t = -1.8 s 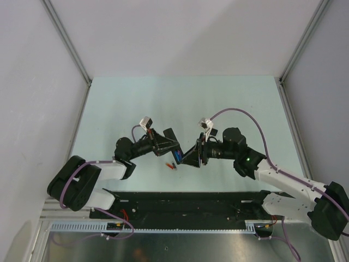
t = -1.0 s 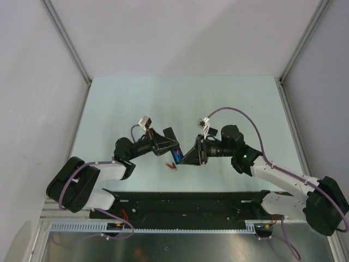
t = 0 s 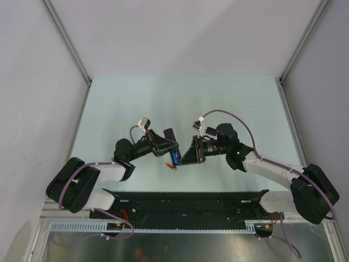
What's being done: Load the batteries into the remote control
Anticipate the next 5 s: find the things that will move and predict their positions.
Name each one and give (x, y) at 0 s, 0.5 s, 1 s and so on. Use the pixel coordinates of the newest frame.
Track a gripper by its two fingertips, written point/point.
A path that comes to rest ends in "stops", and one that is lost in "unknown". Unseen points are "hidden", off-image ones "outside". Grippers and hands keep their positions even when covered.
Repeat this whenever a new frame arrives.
black remote control: (172, 147) (176, 153) (177, 153) (177, 153) (176, 152) (176, 151) (175, 150) (174, 150) (172, 152) (170, 154) (169, 154)
robot's left gripper: (179, 144)/(178, 143) (182, 150)/(181, 150) (182, 150)/(182, 149) (182, 150)/(182, 149) (181, 149)/(181, 148) (180, 147)/(180, 147) (180, 147)/(180, 147) (180, 147)/(179, 146) (178, 147)/(178, 147) (174, 150)/(174, 150) (173, 150)/(173, 149)
robot's right gripper: (178, 162)/(179, 162) (177, 155)/(181, 156) (176, 158)/(179, 158) (176, 159)/(179, 159) (187, 149)/(194, 148) (177, 160)/(183, 159) (176, 158)/(178, 157) (177, 156)/(177, 157) (191, 139)/(200, 141) (213, 139)/(228, 140) (203, 131)/(215, 128)

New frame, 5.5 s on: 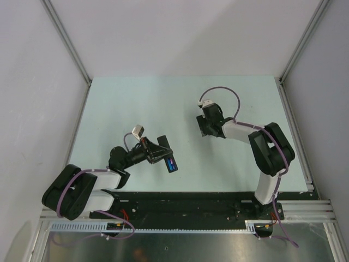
black battery cover: hidden hidden hidden (206, 139) (206, 139) (205, 139) (205, 140) (203, 140) (197, 140) (187, 142) (190, 146)
robot's right gripper: (203, 131)/(212, 128) (205, 131)/(207, 130) (206, 133)/(206, 133) (193, 136)/(193, 136) (196, 137)/(211, 134) (196, 145)/(208, 138) (199, 145)/(209, 140) (206, 141)/(206, 141) (194, 138)/(194, 138) (186, 142)/(186, 142) (190, 145)/(190, 145)

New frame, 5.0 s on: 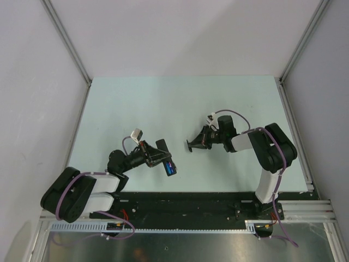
black battery cover: (189, 146) (193, 147) (196, 147) stops
robot's right gripper: (189, 145)/(189, 145) (194, 144)/(199, 148) (195, 146)/(199, 147) (202, 145)/(205, 145) (195, 147)/(202, 146) (191, 147)/(199, 146) (192, 149)/(199, 148) (192, 148)/(200, 147) stops

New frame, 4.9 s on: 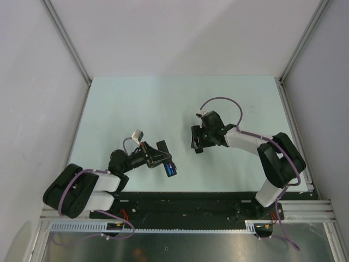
black remote control: (166, 158) (166, 159) (166, 159) (166, 159) (166, 159) (166, 159) (166, 159) (166, 159) (169, 156) (177, 151) (184, 149)
black battery cover: (198, 148) (199, 147) (200, 147) (201, 148) (200, 149) (201, 149) (201, 149) (200, 149) (203, 150) (205, 152) (199, 154)
robot's left gripper: (171, 155)/(171, 154) (171, 155)/(171, 154) (171, 155)/(171, 155) (171, 155)/(171, 155) (171, 155)/(171, 155) (171, 155)/(171, 155) (171, 156)/(171, 155) (171, 156)/(171, 155) (171, 155)/(171, 154) (181, 148)/(181, 147) (190, 146)/(190, 145)
robot's right gripper: (192, 146)/(201, 145) (192, 148)/(202, 146) (196, 147)/(201, 147) (199, 147)/(199, 147) (195, 147)/(203, 148) (196, 151)/(207, 150) (196, 151)/(208, 149) (197, 150)/(203, 149) (200, 153)/(207, 152) (206, 152)/(212, 150) (199, 158)/(206, 156)

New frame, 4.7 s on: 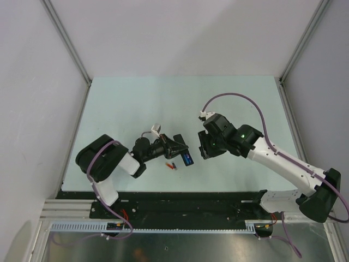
black battery cover: (204, 152) (195, 156) (191, 157) (191, 158) (191, 158) (191, 157) (191, 156) (189, 153) (191, 156) stops
robot's right gripper: (203, 154)/(210, 151) (195, 161)/(202, 158) (192, 160)/(198, 157) (191, 160)/(198, 157) (191, 160)/(197, 157) (191, 159)/(197, 156) (191, 158)/(197, 155) (188, 154)/(194, 151) (189, 157)/(196, 154) stops

